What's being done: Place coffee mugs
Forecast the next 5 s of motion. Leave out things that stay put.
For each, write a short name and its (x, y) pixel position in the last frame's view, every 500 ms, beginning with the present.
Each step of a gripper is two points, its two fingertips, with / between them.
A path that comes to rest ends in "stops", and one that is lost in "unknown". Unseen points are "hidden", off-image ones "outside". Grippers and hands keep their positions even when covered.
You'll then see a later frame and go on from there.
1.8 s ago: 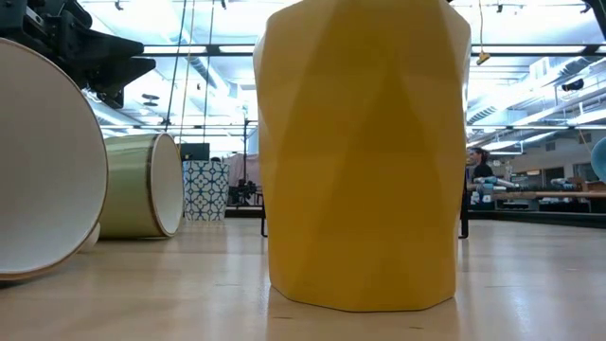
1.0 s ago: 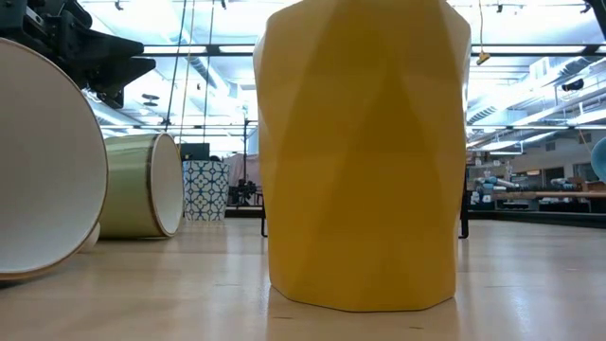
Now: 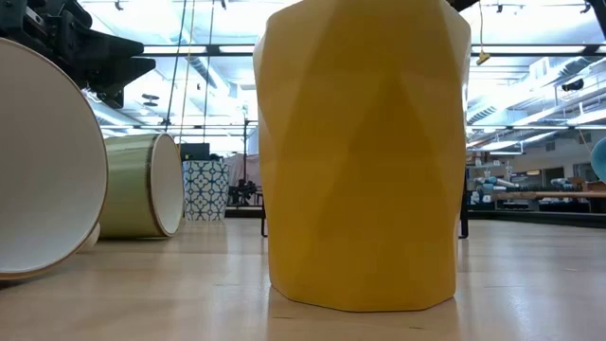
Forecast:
robot's left gripper: (155, 63)/(143, 49) (155, 63)/(143, 49) (155, 63)/(143, 49) (155, 63)/(143, 49) (155, 62)/(143, 48) (150, 22)/(141, 4) (163, 24)/(162, 6) (201, 23)/(204, 10) (235, 71)/(240, 60) (221, 126)/(228, 118) (218, 161)/(226, 157)
robot's right gripper: (340, 144)/(341, 144) (337, 142)/(339, 142) (334, 140)/(339, 141) (331, 139)/(339, 140) (335, 118)/(343, 121) (357, 59)/(363, 65) (362, 43)/(367, 52) (359, 41)/(363, 50) stops

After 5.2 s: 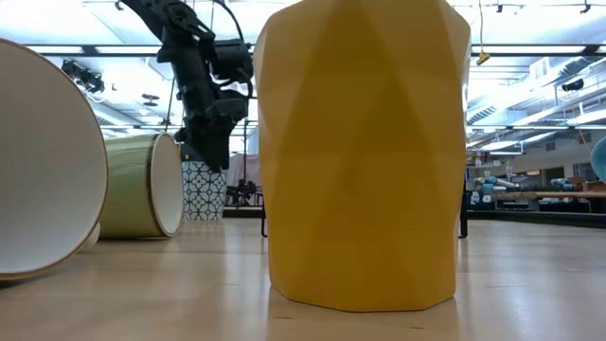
blue and white patterned mug: (203, 191) (203, 191) (203, 191) (203, 191) (205, 191) (213, 182) (236, 162) (261, 141) (276, 129) hidden hidden
robot's left gripper: (217, 169)/(225, 166) (228, 156)/(236, 152) (217, 152)/(225, 152) (205, 168)/(212, 168) (216, 166)/(218, 166) (226, 157)/(227, 157) (248, 111)/(249, 110) (275, 89)/(276, 88) (294, 115)/(296, 114) (303, 128)/(305, 127) (303, 128)/(305, 127)

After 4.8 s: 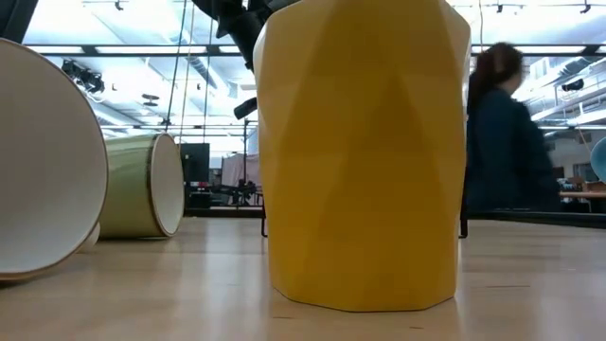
robot's left gripper: (303, 128)/(305, 127) (303, 128)/(308, 125) (308, 124)/(316, 119) (307, 120)/(315, 115) (300, 88)/(306, 82) (261, 52)/(265, 45) (169, 77)/(172, 74) (128, 125)/(132, 123) (129, 145)/(133, 143) (128, 163)/(130, 162) (171, 137)/(171, 137)
robot's right gripper: (353, 32)/(357, 41) (353, 32)/(357, 41) (353, 32)/(357, 41) (356, 36)/(360, 45) (362, 41)/(364, 50) (355, 15)/(355, 28) (353, 11)/(353, 25) stops

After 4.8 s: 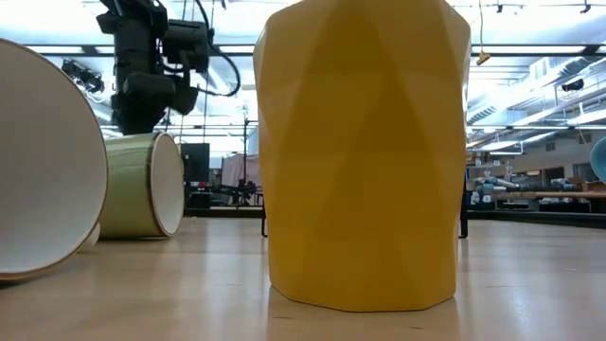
yellow polka-dot mug: hidden hidden (252, 35) (258, 46) (263, 57) (263, 57) (263, 56) (264, 58) (271, 79) (276, 75) hidden
robot's left gripper: (144, 159)/(145, 158) (212, 84)/(212, 84) (249, 33)/(249, 33) (259, 43)/(259, 42) (267, 56)/(266, 55) (268, 55)/(267, 54) (267, 55)/(267, 55) (268, 55)/(267, 54) (272, 52)/(270, 50) (275, 53)/(271, 50) (260, 34)/(257, 31)
robot's right gripper: (352, 10)/(352, 24) (348, 5)/(348, 19) outside/(302, 6) outside/(277, 17) (286, 16)/(279, 33) (281, 28)/(275, 43) (279, 35)/(276, 44) (280, 39)/(278, 45) (283, 51)/(281, 56) (287, 51)/(286, 55) (320, 19)/(318, 24)

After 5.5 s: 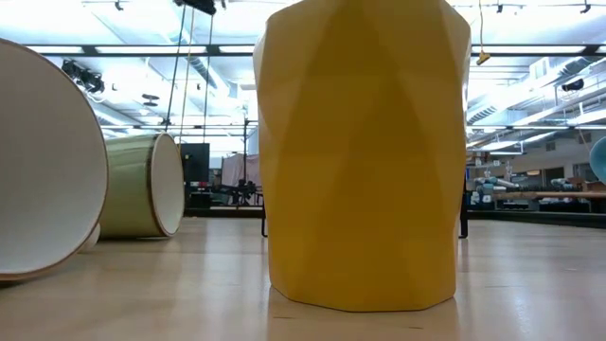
robot's left gripper: (215, 12)/(213, 6) outside (227, 41)/(224, 34) (232, 42)/(230, 35) stops
robot's right gripper: outside outside/(396, 1) (401, 21)/(399, 26) (401, 74)/(399, 77) (399, 105)/(398, 107) (386, 129)/(385, 130) (381, 138)/(381, 140) stops

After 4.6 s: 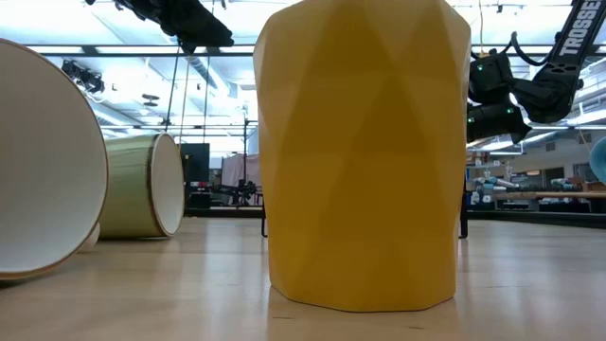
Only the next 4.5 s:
robot's left gripper: (232, 42)/(230, 35) (232, 42)/(230, 35) (232, 42)/(230, 35) (232, 42)/(230, 34) (236, 27)/(235, 12) outside outside outside (281, 42)/(307, 7) (286, 105)/(313, 80)
robot's right gripper: (381, 141)/(382, 144) (382, 136)/(382, 140) (394, 80)/(393, 86) (418, 20)/(413, 31) outside outside outside/(370, 5) outside stops

